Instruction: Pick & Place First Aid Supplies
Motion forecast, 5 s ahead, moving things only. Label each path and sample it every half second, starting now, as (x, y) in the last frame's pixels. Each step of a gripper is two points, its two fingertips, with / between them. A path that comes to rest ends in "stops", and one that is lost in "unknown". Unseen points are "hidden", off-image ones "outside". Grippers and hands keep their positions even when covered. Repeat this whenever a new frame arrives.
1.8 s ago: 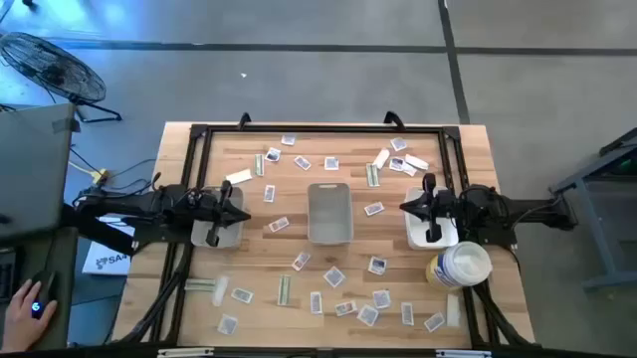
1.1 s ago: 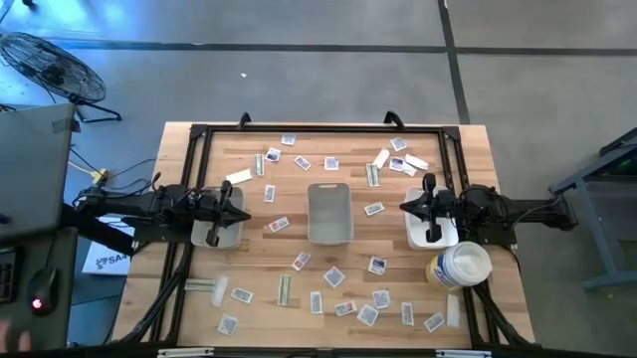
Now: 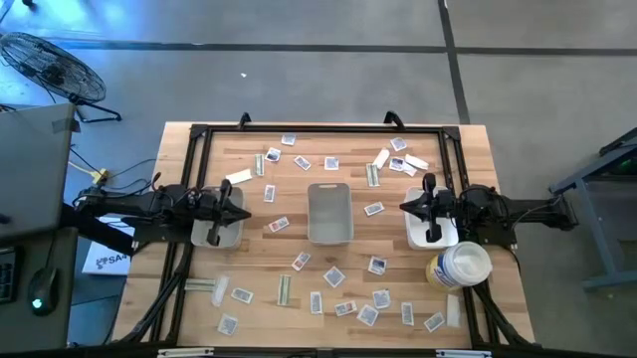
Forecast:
robot's left gripper: (252, 217)/(252, 217) (252, 217)/(252, 217) (251, 203)/(251, 203) (262, 195)/(263, 201) (280, 194)/(282, 201) (288, 195)/(292, 207) (290, 216)/(291, 229) (287, 214)/(290, 226) (287, 215)/(290, 227) (289, 215)/(293, 226) (285, 217)/(288, 223)

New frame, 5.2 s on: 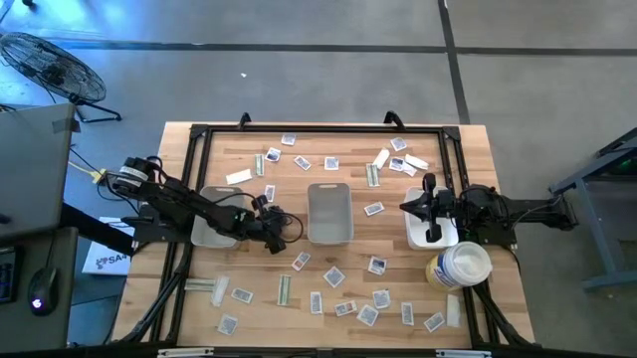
robot's left gripper: (286, 219)/(286, 221) (292, 222)/(292, 222) (289, 220)/(290, 221) (284, 213)/(290, 219) (283, 214)/(289, 220) (283, 214)/(288, 220) (285, 216)/(286, 217) (285, 215)/(286, 215) (314, 218)/(314, 218) (336, 208)/(336, 208) (337, 213)/(338, 214)

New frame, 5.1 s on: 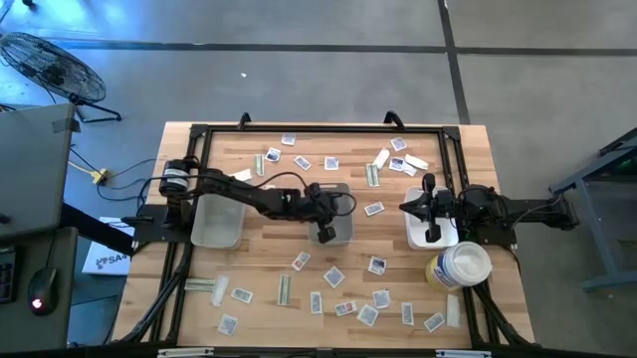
robot's left gripper: (337, 212)/(338, 214) (333, 218)/(334, 223) (303, 267)/(302, 273) (298, 271)/(298, 276) (300, 270)/(298, 277) (304, 268)/(302, 274) (303, 268)/(302, 274) (302, 263)/(301, 269) (300, 262)/(300, 264) (300, 259)/(300, 259) (301, 265)/(301, 265)

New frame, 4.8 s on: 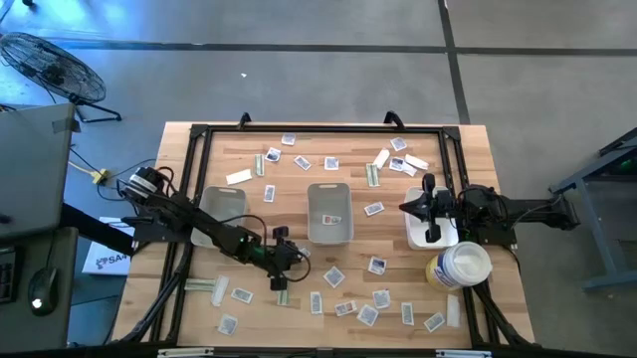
small white sachet: (302, 255) (302, 260) (313, 266) (323, 247) (324, 223) hidden hidden (320, 227) stops
robot's left gripper: (301, 261)/(301, 261) (302, 264)/(302, 264) (313, 270)/(313, 270) (324, 248)/(324, 248) (329, 221)/(329, 221) (329, 217)/(329, 217) (326, 214)/(327, 219) (291, 199)/(293, 203) (277, 184)/(281, 187) (269, 184)/(273, 186) (266, 181)/(273, 184)

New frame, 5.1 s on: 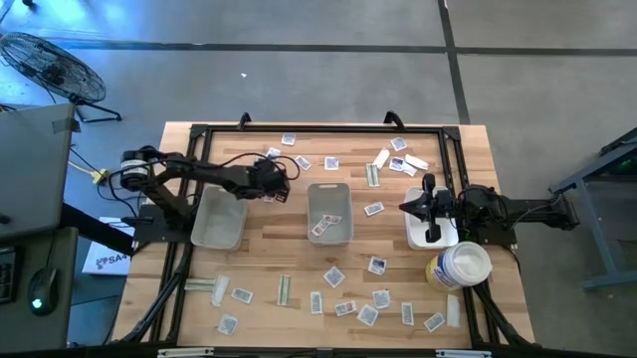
small white sachet: (269, 193) (269, 193) (270, 192) (270, 192) (273, 198) (273, 198) (273, 197) (273, 196) hidden hidden (321, 211)
robot's left gripper: (265, 180)/(273, 183) (265, 183)/(273, 186) (268, 184)/(271, 185) (268, 183)/(268, 183) (279, 187)/(279, 187) (275, 187)/(282, 191) (277, 186)/(284, 190) (278, 187)/(283, 189) (282, 185)/(283, 186) (299, 189)/(299, 189) (328, 208)/(328, 208)

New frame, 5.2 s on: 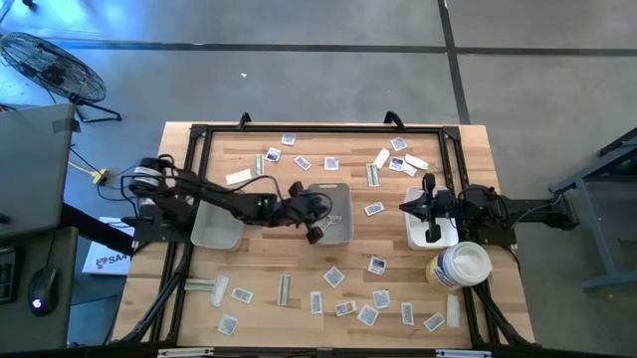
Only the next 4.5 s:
small white sachet: (321, 211) (328, 213) (334, 215) stops
small white sachet: (303, 162) (303, 162) (303, 162) (303, 162) (303, 162) (302, 163) (302, 163) (302, 165) (307, 170) (319, 187)
robot's left gripper: (329, 207)/(329, 207) (332, 205)/(334, 209) (312, 174)/(315, 178) (292, 156)/(297, 158) (293, 158)/(300, 161) (295, 161)/(300, 163) (296, 163)/(298, 164) (298, 165)/(298, 165) (298, 160)/(298, 160) (319, 190)/(319, 190)

